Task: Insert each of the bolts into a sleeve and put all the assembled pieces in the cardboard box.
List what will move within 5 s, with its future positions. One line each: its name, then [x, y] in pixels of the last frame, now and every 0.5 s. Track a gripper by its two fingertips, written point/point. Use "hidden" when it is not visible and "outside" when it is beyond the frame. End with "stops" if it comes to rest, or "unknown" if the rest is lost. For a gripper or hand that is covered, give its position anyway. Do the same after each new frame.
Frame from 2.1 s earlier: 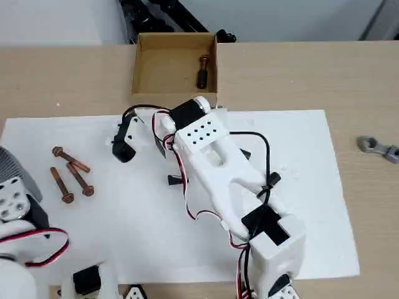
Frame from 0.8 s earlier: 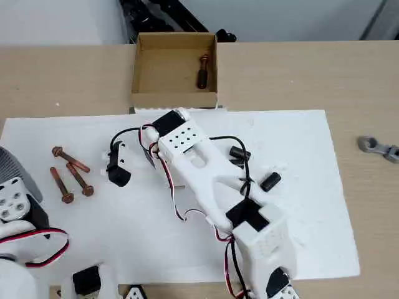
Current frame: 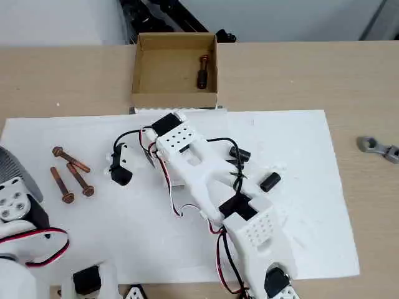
black cylindrical sleeve: hidden hidden hidden [237, 151] [230, 151] [210, 145] [189, 140] [186, 144] stops
copper-coloured flange bolt: hidden hidden hidden [3, 91] [48, 74] [102, 57] [133, 60] [161, 68] [170, 75] [181, 86] [185, 95]
left gripper: [0, 151]/[0, 143] [0, 151]/[0, 143] [0, 151]/[0, 143] [0, 110]/[9, 105] [44, 77]/[58, 73] [96, 59]/[112, 55] [125, 60]/[143, 59] [153, 64]/[172, 67] [162, 72]/[180, 74] [173, 84]/[191, 86] [177, 92]/[195, 94]
right gripper: [176, 186]/[178, 174] [175, 171]/[178, 159] [181, 143]/[189, 133] [211, 150]/[229, 140] [219, 154]/[238, 144] [201, 147]/[218, 138] [178, 141]/[196, 131] [175, 146]/[194, 136] stops

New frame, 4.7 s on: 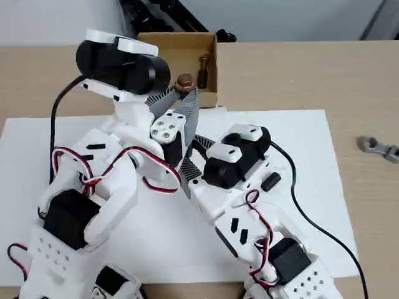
black cylindrical sleeve: [186, 143] [186, 144] hidden hidden [189, 96] [185, 53] [186, 53] [188, 63] hidden hidden [196, 78]
copper-coloured flange bolt: [185, 90] [185, 98] [185, 110] [186, 130] [190, 88] [185, 49] [186, 50] [188, 60] hidden hidden [196, 77]
left gripper: [177, 88]/[195, 90] [178, 94]/[195, 97] [177, 105]/[197, 110] [163, 121]/[191, 128] [97, 111]/[117, 116] [58, 139]/[80, 142] [47, 151]/[70, 153] [44, 160]/[68, 161] [42, 163]/[67, 164] [62, 171]/[84, 174] [53, 153]/[75, 153]
right gripper: [175, 144]/[193, 135] [175, 145]/[193, 136] [176, 146]/[193, 137] [177, 137]/[194, 129] [179, 92]/[197, 87] [176, 52]/[192, 49] [178, 52]/[192, 50] [182, 62]/[194, 60] [185, 67]/[205, 64] [193, 57]/[215, 54] [211, 80]/[233, 76]

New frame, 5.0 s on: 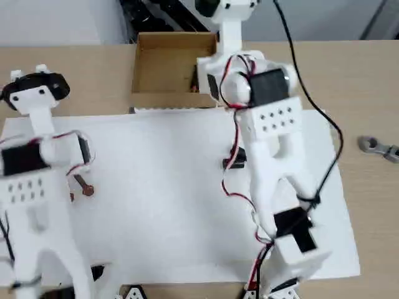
copper-coloured flange bolt: hidden hidden hidden [70, 159] [70, 159] [72, 158] [74, 159] [74, 161] [70, 145] [65, 125] [64, 119]
left gripper: [53, 153]/[75, 153] [50, 155]/[72, 152] [47, 158]/[69, 152] [45, 159]/[66, 151] [45, 156]/[65, 146] [52, 157]/[68, 147] [58, 158]/[70, 150] [63, 160]/[71, 155] [61, 142]/[69, 138] [57, 119]/[66, 116] [57, 113]/[67, 111]
right gripper: [211, 80]/[233, 76] [223, 112]/[249, 105] [235, 144]/[265, 134] [245, 170]/[279, 159] [248, 175]/[287, 165] [248, 176]/[288, 166] [248, 176]/[288, 166] [248, 176]/[288, 166] [246, 171]/[281, 169] [243, 165]/[272, 171] [245, 166]/[271, 176]

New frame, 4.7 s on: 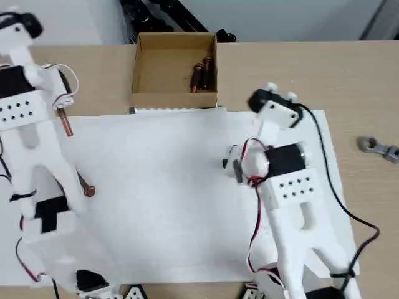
copper-coloured flange bolt: [63, 117] [65, 120] [68, 123] [70, 125] stops
left gripper: [56, 110]/[65, 108] [57, 115]/[69, 113] [59, 120]/[74, 118] [61, 125]/[78, 123] stops
right gripper: [242, 163]/[269, 173] [247, 167]/[272, 178] [251, 171]/[275, 184] [256, 175]/[279, 190] [253, 175]/[277, 193] [251, 176]/[276, 195] [251, 177]/[274, 197] [253, 176]/[276, 197] [260, 170]/[283, 190] [262, 166]/[286, 184] [257, 162]/[282, 181]

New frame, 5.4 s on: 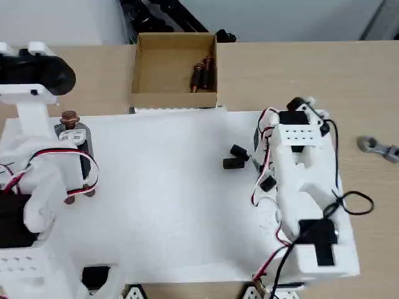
copper-coloured flange bolt: [70, 126] [70, 126] [70, 126] [70, 126] [69, 121] [87, 106] [110, 90] [152, 71] [183, 74] [201, 88] [202, 93]
black cylindrical sleeve: [270, 183] [270, 183] [269, 181] [271, 179] hidden hidden [245, 159] [219, 149] [208, 146] stops
left gripper: [62, 126]/[79, 124] [62, 126]/[79, 124] [62, 126]/[79, 124] [62, 125]/[79, 123] [60, 121]/[77, 119] [77, 105]/[95, 105] [101, 88]/[119, 90] [144, 69]/[163, 71] [175, 71]/[194, 74] [193, 85]/[213, 88] [194, 90]/[214, 93]
right gripper: [254, 159]/[279, 179] [252, 173]/[276, 188] [258, 174]/[276, 190] [265, 174]/[276, 186] [267, 155]/[280, 162] [251, 158]/[269, 159] [233, 160]/[254, 155] [208, 150]/[228, 142] [197, 147]/[215, 138] stops

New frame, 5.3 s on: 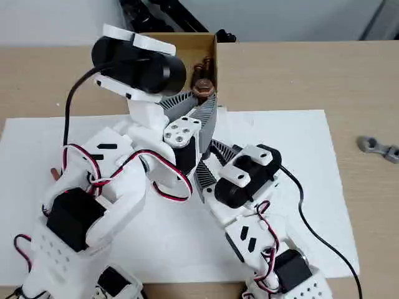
copper-coloured flange bolt: [203, 97] [207, 102] [209, 101] [208, 101] [210, 102] [211, 105] [211, 107] [206, 103] [206, 103] [209, 107] [212, 111]
left gripper: [195, 93]/[214, 95] [199, 99]/[217, 102] [200, 97]/[219, 101] [200, 97]/[218, 102] [202, 98]/[220, 103] [203, 102]/[221, 106] [203, 104]/[221, 108] [198, 100]/[216, 104] [199, 100]/[216, 104] [202, 104]/[219, 108] [205, 108]/[222, 112]
right gripper: [195, 149]/[213, 140] [195, 149]/[213, 140] [196, 150]/[214, 140] [196, 151]/[214, 141] [196, 153]/[213, 143] [195, 156]/[213, 146] [195, 158]/[212, 147] [195, 154]/[212, 144] [197, 153]/[214, 143] [200, 150]/[218, 141] [204, 147]/[222, 138]

